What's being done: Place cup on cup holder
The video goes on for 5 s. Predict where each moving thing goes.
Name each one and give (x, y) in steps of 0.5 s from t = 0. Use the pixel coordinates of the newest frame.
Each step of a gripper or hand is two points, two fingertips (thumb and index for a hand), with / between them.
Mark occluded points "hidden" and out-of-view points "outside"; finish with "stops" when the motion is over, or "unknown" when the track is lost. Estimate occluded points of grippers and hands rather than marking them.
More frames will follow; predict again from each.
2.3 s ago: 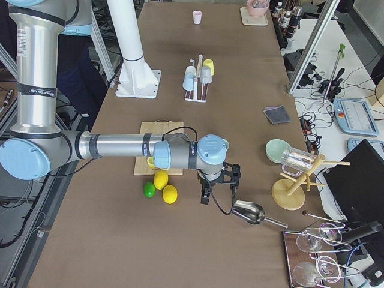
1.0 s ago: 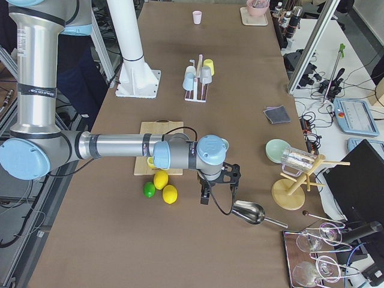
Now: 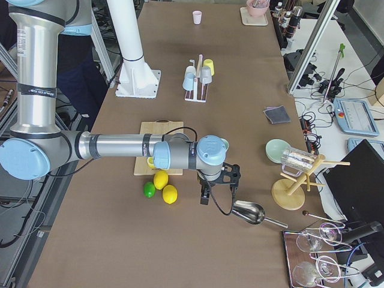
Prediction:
person's hand: outside outside outside (75, 75)/(71, 78) (79, 56)/(76, 60) (74, 57)/(71, 60) (67, 59)/(65, 63) outside outside outside outside
robot's left gripper: outside outside outside/(214, 2) (216, 6)/(212, 12) (213, 10)/(207, 17) (214, 11)/(206, 17) (208, 15)/(198, 19) (202, 18)/(192, 18) stops
robot's right gripper: (208, 178)/(205, 199) (208, 178)/(205, 199) (208, 179)/(205, 200) (209, 178)/(205, 199) (209, 177)/(206, 198) (210, 176)/(208, 197) (212, 173)/(210, 194) (214, 167)/(213, 188) (218, 158)/(220, 177) (222, 146)/(226, 163) (222, 138)/(227, 153)

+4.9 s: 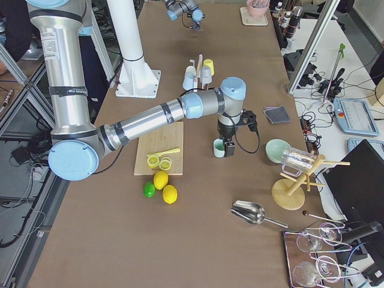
person's hand: outside outside outside outside outside (43, 62)/(43, 68) (50, 62)/(52, 68) (59, 62)/(62, 68) (64, 62)/(68, 68) stops
robot's right gripper: (222, 139)/(227, 155) (217, 135)/(224, 149) (212, 133)/(224, 145) (212, 127)/(224, 138) (212, 118)/(223, 128) (214, 120)/(227, 129) (219, 124)/(233, 131) (222, 127)/(237, 133) (221, 131)/(236, 137) (217, 133)/(231, 139) (215, 136)/(230, 142)

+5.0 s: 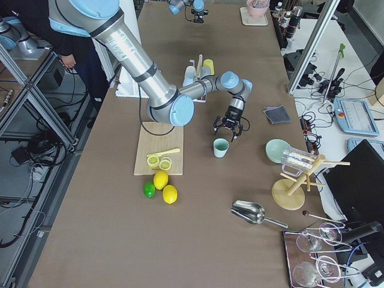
mint green cup: (221, 148) (221, 148) (221, 148) (221, 148) (221, 148) (221, 147) (222, 143) (224, 140) (228, 133) (235, 121) (236, 110)
pink cup: hidden (206, 10) (213, 8) (218, 6) (223, 4) (226, 2) (220, 4) (213, 5) (206, 11) (199, 27) (195, 36)
person's hand: (62, 62)/(67, 68) (63, 59)/(67, 64) (62, 60)/(66, 65) (65, 51)/(69, 56) (69, 43)/(73, 47) outside outside outside outside outside outside
robot's left gripper: (204, 16)/(197, 15) (209, 14)/(202, 14) (217, 10)/(209, 13) (221, 9)/(214, 14) (226, 8)/(220, 13) (231, 6)/(225, 12) (231, 3)/(224, 8) (225, 2)/(216, 6) (213, 10)/(203, 12) (205, 29)/(194, 30) (204, 47)/(193, 48)
robot's right gripper: (215, 136)/(230, 142) (214, 137)/(229, 144) (213, 140)/(228, 146) (213, 142)/(228, 148) (213, 143)/(228, 150) (212, 144)/(228, 150) (213, 144)/(227, 150) (215, 144)/(227, 148) (221, 133)/(234, 136) (229, 122)/(241, 124) (226, 109)/(237, 113)

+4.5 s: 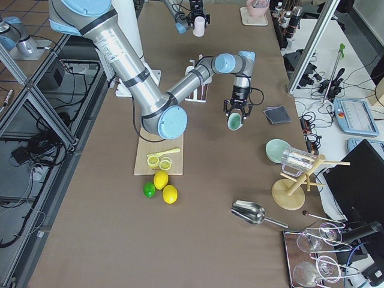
mint green cup: (235, 121) (236, 110) (237, 100) (238, 89) (238, 82) (235, 75) (227, 68) (223, 66) (220, 65) (213, 66) (208, 67)
pink cup: (199, 26) (195, 36) (191, 45) (187, 55) (188, 55) (188, 56) (190, 60) (191, 67) stops
robot's left gripper: (205, 28)/(194, 29) (204, 46)/(193, 48) (195, 55)/(184, 56) (192, 57)/(181, 58) (192, 58)/(182, 59) (193, 59)/(183, 60) (194, 61)/(183, 62) (195, 60)/(182, 61) (196, 59)/(182, 60) (207, 50)/(193, 53) (221, 40)/(208, 44)
robot's right gripper: (229, 122)/(241, 124) (226, 109)/(237, 113) (229, 100)/(239, 105) (231, 88)/(242, 94) (231, 84)/(242, 89) (228, 78)/(239, 82) (218, 69)/(229, 73) (216, 69)/(227, 71) (213, 66)/(224, 68) (206, 67)/(217, 68) (205, 68)/(216, 69)

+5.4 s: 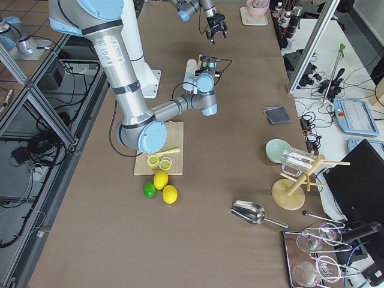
mint green cup: (207, 69) (207, 71) (206, 73) (206, 76) (206, 80) (206, 84) stops
robot's left gripper: (224, 40)/(214, 46) (226, 24)/(219, 32) (221, 13)/(217, 19) outside outside outside outside outside outside stops
robot's right gripper: (205, 70)/(215, 71) (203, 72)/(214, 73) (203, 74)/(214, 74) (203, 74)/(214, 75) (202, 74)/(216, 75) (203, 79)/(218, 80) (208, 100)/(224, 104) (214, 123)/(228, 133) (217, 152)/(226, 170) (219, 183)/(221, 204) (211, 206)/(206, 229)

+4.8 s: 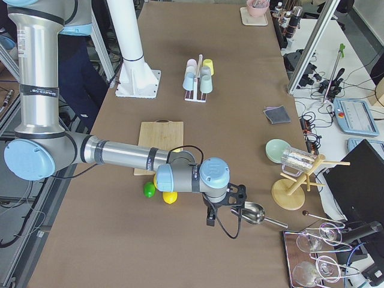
robot's right gripper: (216, 197)/(213, 219) (208, 211)/(201, 234) (214, 207)/(207, 229) (221, 199)/(215, 221) (224, 192)/(219, 214) (222, 187)/(220, 209) (213, 186)/(212, 208) (211, 188)/(210, 210) stops

